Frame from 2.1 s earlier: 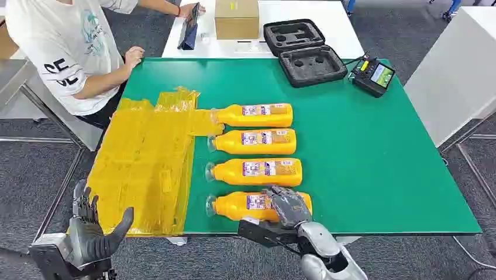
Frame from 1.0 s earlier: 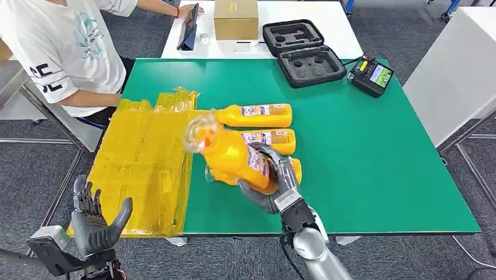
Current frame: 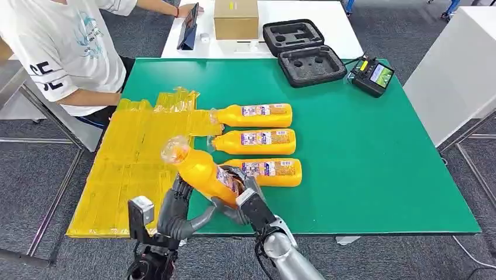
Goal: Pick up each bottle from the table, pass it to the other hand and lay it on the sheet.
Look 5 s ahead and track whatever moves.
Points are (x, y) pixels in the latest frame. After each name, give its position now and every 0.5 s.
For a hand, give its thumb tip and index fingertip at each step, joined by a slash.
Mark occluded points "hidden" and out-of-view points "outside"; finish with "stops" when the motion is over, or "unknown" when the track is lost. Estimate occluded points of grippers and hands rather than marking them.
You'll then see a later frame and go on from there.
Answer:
orange detergent bottle: (205, 175) (177, 187) (167, 188) (154, 174) (141, 164) (138, 163) (145, 170) (149, 170) (149, 172) (147, 173) (146, 158)
left robot hand: (215, 206)/(191, 175) (208, 198)/(191, 160) (198, 197)/(190, 164) (183, 180)/(170, 160) (167, 168)/(142, 153) (154, 171)/(125, 149) (149, 184)/(142, 155) (159, 187)/(160, 152) (178, 178)/(176, 145) (145, 137)/(129, 122) (116, 140)/(55, 109)
right robot hand: (213, 199)/(220, 166) (200, 213)/(198, 176) (190, 213)/(187, 176) (189, 231)/(185, 163) (212, 239)/(198, 152) (245, 235)/(216, 144) (242, 232)/(212, 141) (242, 230)/(212, 138) (241, 228)/(211, 138) (205, 217)/(210, 142) (231, 196)/(251, 153)
human hand on the left: (122, 94)/(128, 98) (122, 94)/(128, 98) (122, 94)/(128, 98) (122, 93)/(128, 98) (122, 93)/(128, 98) (123, 94)/(128, 98) (124, 94)/(130, 99) (126, 95)/(132, 100) (126, 95)/(131, 100) (109, 87)/(112, 94) (113, 142)/(113, 155)

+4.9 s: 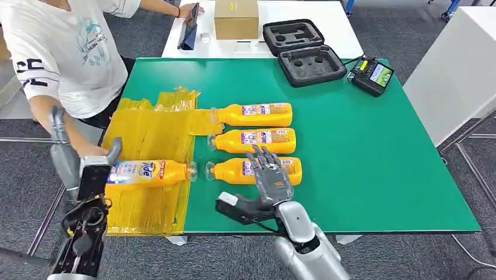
orange detergent bottle: (147, 172) (142, 104) (147, 96) stops
orange detergent bottle: (255, 172) (255, 169) (255, 169) (255, 168) (240, 161) (214, 151) (220, 140) (201, 156) (195, 171) (203, 178) (205, 178)
orange detergent bottle: (253, 142) (253, 142) (253, 140) (253, 139) (253, 140) (253, 141) (253, 141) (253, 141) (253, 141) (259, 156) (268, 182)
orange detergent bottle: (253, 115) (253, 115) (253, 115) (253, 115) (253, 115) (253, 115) (253, 115) (253, 115) (253, 115) (259, 122) (267, 139)
left robot hand: (119, 138)/(59, 108) (106, 145)/(37, 116) (105, 148)/(36, 120) (101, 148)/(32, 123) (103, 152)/(40, 130) (108, 158)/(54, 142) (145, 178)/(122, 161) (176, 183)/(161, 159) (189, 184)/(174, 153) (201, 190)/(192, 150) (209, 193)/(196, 150)
right robot hand: (226, 198)/(247, 153) (250, 190)/(266, 155) (256, 184)/(270, 152) (259, 181)/(264, 153) (247, 179)/(249, 149) (226, 178)/(229, 142) (227, 166)/(238, 131) (211, 183)/(220, 148) (199, 197)/(210, 163) (200, 203)/(217, 172) (203, 205)/(220, 172)
human hand on the left: (115, 153)/(113, 166) (109, 96)/(111, 111) (117, 82)/(109, 97) (114, 93)/(114, 105) (112, 97)/(116, 108) (112, 97)/(116, 108) (112, 97)/(116, 108) (112, 97)/(116, 108) (119, 80)/(123, 89) (168, 96)/(180, 102) (225, 155)/(244, 163)
human hand on the right: (193, 15)/(205, 10) (193, 15)/(205, 10) (194, 15)/(205, 10) (193, 15)/(204, 10) (193, 15)/(204, 10) (192, 15)/(203, 9) (192, 15)/(203, 9) (192, 15)/(203, 9) (166, 34)/(175, 29) (170, 93)/(184, 84) (234, 144)/(258, 128)

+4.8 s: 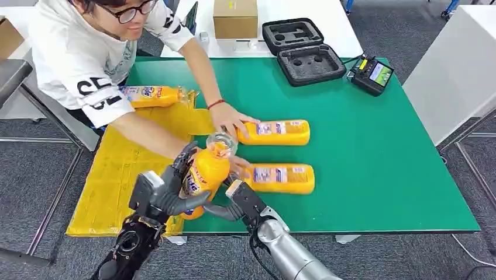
orange detergent bottle: (205, 178) (205, 177) (203, 174) (198, 165) (192, 155) (154, 146) (130, 142) (156, 154) (158, 159) (157, 161) (155, 162)
orange detergent bottle: (268, 178) (268, 187) (268, 195) stops
orange detergent bottle: (268, 132) (264, 148) (261, 161) stops
left robot hand: (208, 193)/(197, 149) (211, 194)/(195, 153) (212, 192)/(192, 156) (209, 179)/(186, 154) (207, 166)/(180, 151) (171, 156)/(138, 141) (145, 152)/(116, 134) (160, 171)/(162, 139) (163, 176)/(167, 144) (169, 176)/(171, 142) (158, 165)/(146, 134)
right robot hand: (203, 204)/(221, 173) (204, 205)/(220, 171) (204, 205)/(218, 166) (199, 203)/(214, 156) (195, 201)/(211, 145) (218, 208)/(218, 132) (234, 213)/(219, 122) (223, 215)/(199, 125) (217, 212)/(192, 123) (214, 211)/(190, 125) (207, 209)/(190, 131)
human hand on the left: (229, 160)/(251, 166) (219, 149)/(234, 160) (194, 127)/(203, 141) (112, 64)/(112, 70) (29, 2)/(22, 0) (30, 2)/(19, 0) (40, 16)/(30, 16) (79, 82)/(81, 91) (82, 105)/(83, 115) (82, 108)/(78, 118) (91, 120)/(85, 132)
human hand on the right: (235, 139)/(260, 122) (233, 151)/(254, 136) (218, 148)/(237, 137) (154, 86)/(168, 82) (90, 23)/(99, 27) (100, 34)/(107, 39) (110, 44)/(116, 49) (121, 52)/(127, 55) (125, 56)/(131, 59) (131, 55)/(137, 58) (133, 55)/(139, 57)

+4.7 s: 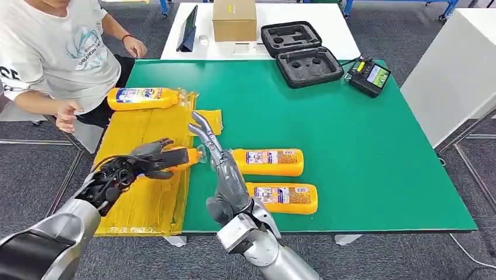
orange detergent bottle: (157, 161) (153, 164) (148, 166) (143, 155) (137, 124) (135, 111) stops
orange detergent bottle: (269, 198) (269, 198) (269, 198) (269, 198) (269, 198) (269, 197) (269, 196) (267, 193) (238, 196) (214, 182) (225, 154)
left robot hand: (172, 175)/(173, 141) (149, 159)/(129, 129) (125, 143)/(85, 118) (107, 139)/(52, 116) (96, 154)/(37, 131) (93, 163)/(32, 141) (94, 166)/(33, 144) (92, 166)/(30, 146) (93, 165)/(32, 148) (107, 168)/(56, 150) (139, 179)/(120, 165)
right robot hand: (213, 210)/(189, 126) (204, 209)/(191, 135) (194, 207)/(193, 143) (203, 211)/(208, 157) (240, 224)/(245, 180) (261, 220)/(267, 180) (266, 213)/(272, 173) (266, 208)/(267, 174) (246, 213)/(241, 180) (228, 205)/(227, 166) (231, 182)/(241, 144)
human hand on the left: (82, 108)/(76, 118) (97, 128)/(90, 141) (111, 148)/(105, 164) (116, 145)/(109, 162) (107, 108)/(98, 124) (105, 95)/(101, 106) (108, 93)/(109, 101) stops
human hand on the right: (133, 54)/(139, 57) (133, 55)/(139, 57) (132, 56)/(139, 57) (131, 53)/(138, 54) (129, 43)/(135, 46) (163, 23)/(171, 20) (189, 14)/(200, 8) stops

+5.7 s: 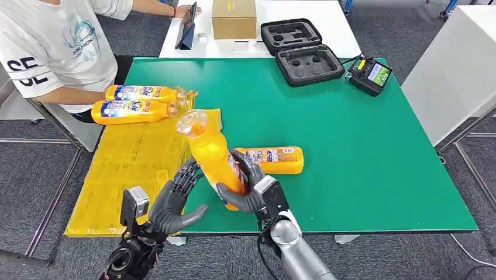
orange detergent bottle: (213, 160) (193, 170) (188, 170) (185, 169) (171, 159) (155, 150) (158, 155) (157, 159) (155, 164) stops
left robot hand: (206, 207)/(201, 172) (213, 195)/(191, 165) (211, 193)/(194, 160) (211, 188)/(192, 158) (198, 172)/(170, 151) (172, 161)/(146, 142) (164, 170)/(152, 138) (164, 175)/(157, 140) (164, 179)/(162, 142) (169, 167)/(164, 140) (147, 146)/(119, 116)
right robot hand: (218, 186)/(230, 151) (205, 205)/(210, 161) (201, 206)/(204, 161) (196, 206)/(200, 157) (182, 230)/(194, 160) (181, 257)/(188, 164) (189, 257)/(186, 157) (182, 253)/(176, 159) (176, 248)/(166, 160) (174, 246)/(164, 162) (170, 239)/(168, 163)
human hand on the left: (108, 93)/(111, 100) (108, 93)/(111, 100) (108, 93)/(111, 100) (108, 93)/(111, 100) (107, 93)/(110, 100) (106, 93)/(110, 100) (107, 93)/(110, 100) (107, 93)/(110, 100) (108, 94)/(111, 100) (87, 86)/(90, 93) (99, 117)/(99, 127)

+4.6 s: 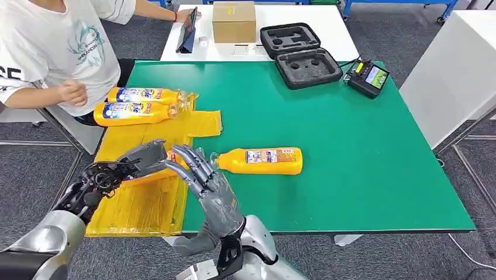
orange detergent bottle: (154, 166) (151, 166) (144, 163) (129, 145) (124, 130) stops
orange detergent bottle: (259, 160) (259, 160) (259, 160) (258, 160) (258, 158) (255, 159) (241, 158) (222, 135) (218, 106) (201, 130) (183, 160)
left robot hand: (171, 164)/(164, 140) (141, 142)/(107, 110) (102, 144)/(45, 115) (93, 152)/(31, 131) (115, 151)/(59, 128) (119, 150)/(65, 127) (121, 150)/(70, 128) (126, 159)/(90, 145) (142, 173)/(126, 166) (169, 180)/(151, 161) (198, 181)/(173, 155)
right robot hand: (174, 245)/(164, 162) (169, 237)/(169, 164) (212, 198)/(224, 142) (255, 169)/(269, 129) (279, 172)/(282, 140) (277, 174)/(279, 143) (266, 176)/(267, 145) (245, 164)/(251, 130) (234, 147)/(248, 112) (220, 170)/(231, 134) (202, 198)/(212, 163)
human hand on the left: (82, 84)/(85, 91) (103, 125)/(102, 135) (110, 142)/(105, 153) (97, 134)/(92, 149) (88, 121)/(88, 139) outside outside outside (97, 58)/(102, 66) (107, 92)/(110, 99) (107, 92)/(110, 99)

